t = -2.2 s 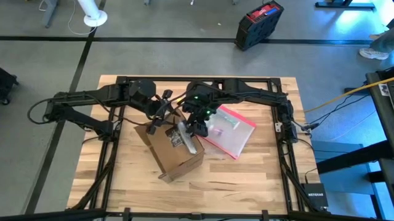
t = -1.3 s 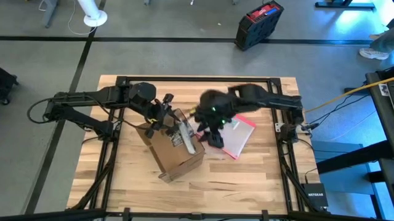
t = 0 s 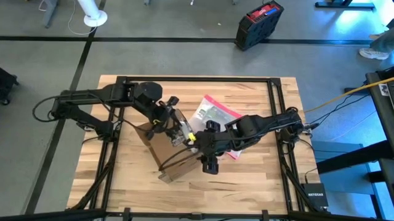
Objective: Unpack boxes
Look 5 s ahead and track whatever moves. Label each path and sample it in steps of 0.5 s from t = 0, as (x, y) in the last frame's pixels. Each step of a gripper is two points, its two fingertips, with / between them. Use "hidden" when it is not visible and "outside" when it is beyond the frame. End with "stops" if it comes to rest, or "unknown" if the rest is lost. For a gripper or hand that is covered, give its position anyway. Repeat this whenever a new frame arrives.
silver utility knife: (187, 137) (187, 137) (184, 135) (184, 135) (183, 134) (183, 133) (183, 131) (180, 125) (177, 119) (177, 113) (177, 109)
robot's left gripper: (182, 125)/(177, 133) (183, 127)/(178, 133) (185, 125)/(180, 132) (184, 125)/(180, 132) (183, 123)/(178, 130) (179, 120)/(174, 127) (178, 122)/(175, 127) (178, 121)/(174, 126) (177, 114)/(172, 118) (177, 112)/(171, 115) (177, 104)/(169, 107)
robot's right gripper: (197, 158)/(199, 144) (191, 154)/(194, 141) (189, 149)/(193, 137) (190, 147)/(193, 136) (191, 144)/(193, 138) (191, 145)/(193, 139) (193, 144)/(194, 138) (199, 139)/(199, 132) (199, 134)/(199, 125) (201, 109)/(202, 99) (203, 120)/(203, 103)

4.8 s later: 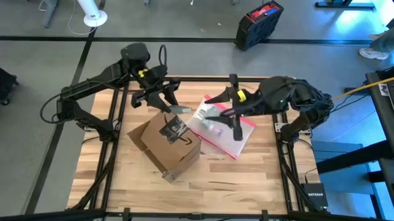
silver utility knife: (177, 109) (178, 109) (179, 104) (182, 104) (187, 104) (191, 105) (194, 108) (203, 101) (204, 97) (203, 95) (202, 93)
robot's left gripper: (177, 107)/(171, 110) (179, 108)/(172, 110) (181, 103)/(173, 106) (183, 103)/(176, 105) (187, 101)/(180, 103) (188, 101)/(182, 103) (186, 102)/(181, 103) (188, 99)/(182, 102) (198, 97)/(193, 103) (198, 92)/(195, 100) (202, 96)/(199, 104)
robot's right gripper: (205, 117)/(205, 104) (197, 114)/(195, 97) (185, 117)/(182, 100) (178, 120)/(174, 103) (179, 120)/(175, 104) (179, 119)/(176, 108) (179, 119)/(177, 112) (189, 106)/(188, 99) (190, 93)/(190, 87) (189, 94)/(190, 88) (185, 94)/(186, 88)

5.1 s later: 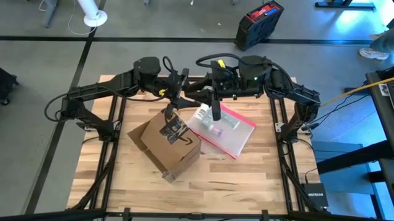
silver utility knife: (202, 92) (200, 93) (200, 91) (204, 88) (205, 85) (205, 83) (203, 81) (201, 74) (201, 71) stops
robot's left gripper: (202, 96)/(200, 104) (202, 101)/(201, 104) (199, 97)/(198, 100) (198, 91)/(197, 95) (198, 87)/(197, 91) (197, 84)/(196, 88) (194, 80)/(194, 84) (194, 75)/(193, 79) (192, 70)/(192, 74) stops
robot's right gripper: (185, 94)/(186, 88) (183, 96)/(184, 90) (185, 93)/(186, 85) (187, 89)/(189, 80) (197, 85)/(199, 75) (200, 84)/(202, 74) (206, 83)/(209, 73) (202, 85)/(204, 75) (190, 83)/(192, 72) (193, 75)/(197, 61) (190, 73)/(194, 60)

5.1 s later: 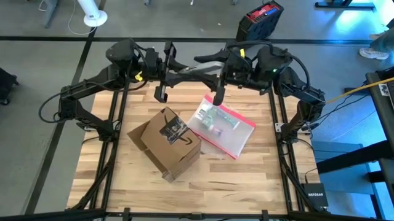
silver utility knife: (201, 68) (201, 68) (201, 67) (201, 67) (201, 67) (201, 68) (199, 68) (200, 69) (204, 72) (206, 84) (197, 97)
robot's left gripper: (193, 70)/(192, 73) (194, 70)/(193, 73) (194, 68)/(193, 72) (194, 70)/(193, 74) (194, 71)/(193, 74) (194, 72)/(194, 76) (194, 72)/(194, 76) (194, 74)/(194, 77) (193, 71)/(191, 80) (176, 94)/(175, 101) (165, 120)/(161, 127)
robot's right gripper: (190, 72)/(194, 59) (190, 71)/(193, 59) (190, 71)/(193, 59) (190, 70)/(192, 60) (187, 71)/(188, 66) (187, 72)/(188, 66) (187, 73)/(189, 68) (188, 74)/(189, 69) (192, 72)/(193, 68) (199, 85)/(200, 81) (189, 101)/(190, 98)

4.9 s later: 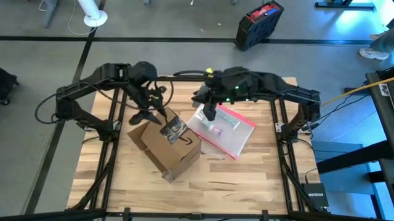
silver utility knife: (200, 95) (187, 103) (182, 112) (181, 114) (182, 114) (197, 120) (210, 147) (206, 153) (204, 140) (201, 124) (189, 114)
robot's left gripper: (166, 117)/(162, 123) (170, 125)/(166, 131) (170, 127)/(166, 133) (170, 128)/(166, 134) (172, 129)/(169, 135) (174, 128)/(171, 134) (174, 128)/(171, 134) (174, 128)/(171, 134) (173, 128)/(170, 134) (172, 126)/(169, 132) (166, 110)/(163, 118)
robot's right gripper: (193, 98)/(194, 95) (180, 105)/(181, 102) (178, 110)/(179, 107) (177, 109)/(179, 106) (177, 109)/(179, 106) (189, 116)/(191, 113) (203, 152)/(204, 148) (201, 157)/(202, 154) (202, 141)/(203, 138) (202, 131)/(204, 128) (179, 115)/(180, 111)

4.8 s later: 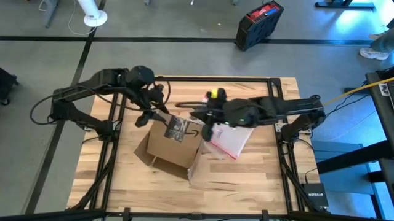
silver utility knife: (198, 114) (175, 115) (172, 115) (171, 115) (171, 116) (178, 118) (187, 119) (182, 117) (177, 115) (179, 116) (182, 119)
robot's right gripper: (192, 114)/(193, 111) (170, 111)/(172, 108) (168, 111)/(169, 108) (167, 109)/(169, 106) (169, 111)/(171, 108) (175, 112)/(177, 109) (185, 117)/(187, 114) (178, 111)/(179, 107) (174, 112)/(176, 108) (177, 114)/(179, 111) (180, 116)/(182, 112)

